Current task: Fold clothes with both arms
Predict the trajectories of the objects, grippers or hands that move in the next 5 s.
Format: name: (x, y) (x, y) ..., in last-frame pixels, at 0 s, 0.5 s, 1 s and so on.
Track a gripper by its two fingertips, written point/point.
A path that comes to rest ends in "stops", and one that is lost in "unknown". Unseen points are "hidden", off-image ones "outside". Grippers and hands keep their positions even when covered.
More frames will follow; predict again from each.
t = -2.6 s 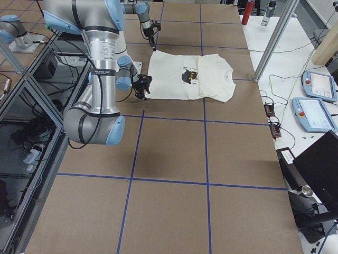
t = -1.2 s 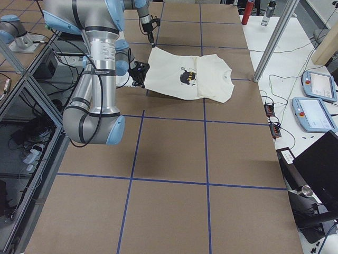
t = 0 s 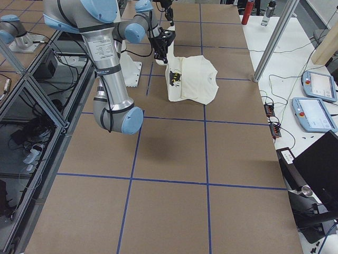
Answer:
cream T-shirt with black print: (188, 76) (191, 77) (194, 78) stops
robot's left gripper: (173, 26)/(173, 26) (193, 30)/(192, 30) (204, 42)/(204, 42) (209, 51)/(209, 51) (208, 52)/(208, 53) (202, 46)/(200, 52) (186, 47)/(184, 52) (179, 53)/(177, 56) (176, 55)/(175, 58) (176, 56)/(174, 58) (176, 58)/(175, 59)
robot's right gripper: (166, 63)/(166, 64) (190, 74)/(189, 74) (201, 89)/(201, 89) (205, 95)/(205, 95) (206, 97)/(205, 99) (209, 88)/(207, 96) stops

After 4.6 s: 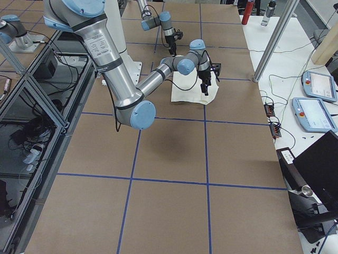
cream T-shirt with black print: (194, 79) (193, 79) (193, 78) (196, 75) (203, 70) (210, 66) (211, 65) (211, 65) (211, 65) (211, 65) (208, 67)
robot's left gripper: (176, 57)/(174, 59) (176, 58)/(175, 59) (178, 56)/(178, 56) (197, 45)/(197, 45) (219, 47)/(219, 47) (229, 46)/(228, 47) (227, 42)/(225, 48) (224, 41)/(221, 47) stops
robot's right gripper: (210, 86)/(207, 96) (210, 86)/(207, 96) (210, 86)/(207, 96) (209, 85)/(206, 94) (208, 80)/(205, 90) (204, 76)/(201, 86) (201, 70)/(197, 79) (202, 70)/(198, 76) (198, 74)/(195, 78) (196, 75)/(193, 79) (194, 77)/(193, 79)

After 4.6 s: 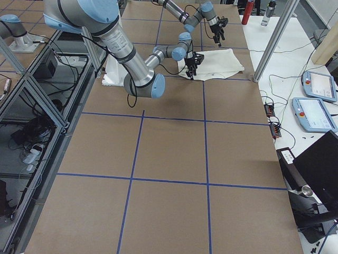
cream T-shirt with black print: (211, 65) (206, 68) (202, 71) (198, 74) (194, 76) stops
robot's left gripper: (224, 41)/(220, 47) (224, 41)/(220, 47) (224, 41)/(220, 47) (224, 41)/(220, 47) (222, 40)/(218, 46) (207, 29)/(203, 34) (199, 22)/(195, 27) stops
robot's right gripper: (195, 76)/(192, 80) (194, 78)/(194, 78) (191, 80)/(190, 81) (176, 84)/(176, 84) (174, 81)/(172, 85) (170, 73)/(168, 82) (166, 75)/(166, 81) (164, 77)/(167, 81) (160, 76)/(163, 80) (161, 78)/(163, 79) (163, 78)/(163, 78)

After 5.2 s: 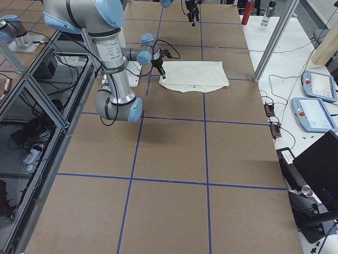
robot's left gripper: (198, 22)/(194, 27) (198, 22)/(194, 27) (198, 22)/(194, 27) (195, 24)/(192, 28) (183, 31)/(182, 34) (168, 45)/(170, 46) (160, 59)/(163, 60) (159, 62)/(162, 64) stops
robot's right gripper: (165, 79)/(165, 79) (163, 87)/(163, 87) (158, 87)/(159, 89) (166, 72)/(166, 81) (174, 67)/(172, 79) (177, 66)/(174, 78) stops

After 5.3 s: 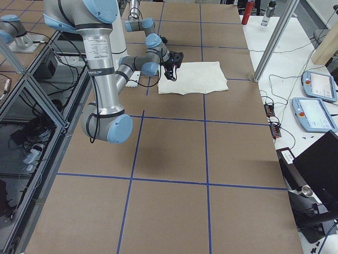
robot's right gripper: (179, 67)/(174, 79) (179, 67)/(175, 79) (179, 67)/(175, 79) (179, 68)/(174, 80) (175, 73)/(169, 83) (173, 80)/(166, 88) (170, 83)/(164, 91) (167, 86)/(161, 93) (167, 86)/(161, 92) (167, 86)/(162, 91) (167, 86)/(164, 89)

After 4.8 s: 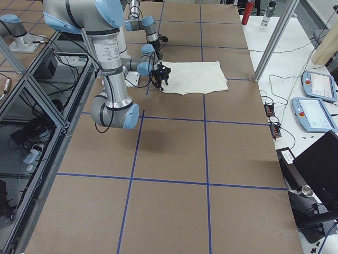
cream T-shirt with black print: (192, 78) (193, 78) (190, 77) (181, 74) (178, 73) (180, 74) (183, 75) (186, 76) (190, 78) stops
robot's left gripper: (161, 65)/(161, 65) (161, 65)/(161, 65) (161, 63)/(161, 63) (156, 45)/(156, 45) (155, 40)/(155, 41) (171, 44)/(171, 44) (184, 49)/(184, 49) (188, 55)/(188, 55) (189, 56)/(189, 56) (188, 57)/(188, 57) (186, 51)/(186, 55)
robot's right gripper: (167, 85)/(163, 90) (166, 87)/(165, 88) (166, 84)/(166, 85) (159, 67)/(159, 67) (156, 66)/(155, 67) (171, 71)/(171, 71) (185, 74)/(184, 74) (194, 80)/(194, 80) (198, 79)/(198, 79) (202, 80)/(201, 81) (205, 70)/(201, 78)

